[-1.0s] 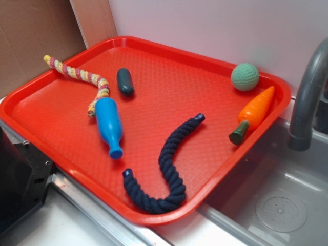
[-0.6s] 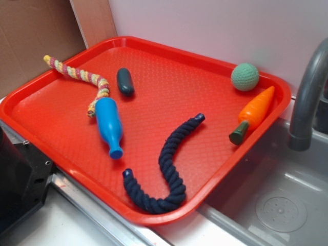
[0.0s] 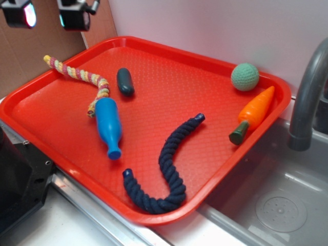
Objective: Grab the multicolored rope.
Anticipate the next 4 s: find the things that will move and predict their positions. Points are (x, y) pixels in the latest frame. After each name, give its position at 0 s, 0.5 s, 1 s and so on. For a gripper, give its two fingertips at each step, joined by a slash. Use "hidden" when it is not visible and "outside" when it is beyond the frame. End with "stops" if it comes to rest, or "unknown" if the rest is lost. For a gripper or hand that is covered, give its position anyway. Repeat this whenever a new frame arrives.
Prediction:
multicolored rope: (84, 79) (84, 79) (84, 79) (86, 79) (89, 79) (86, 78) (58, 70) (45, 54) (63, 43)
blue plastic bottle: (109, 125) (106, 126) (103, 127) stops
robot's right gripper: (37, 28)/(80, 30) (33, 43)/(77, 33) (39, 51)/(80, 40) (65, 75)/(99, 62) (86, 88)/(117, 76) (95, 85)/(112, 78) (67, 54)/(83, 49) (58, 34)/(74, 34) (73, 22)/(88, 25)

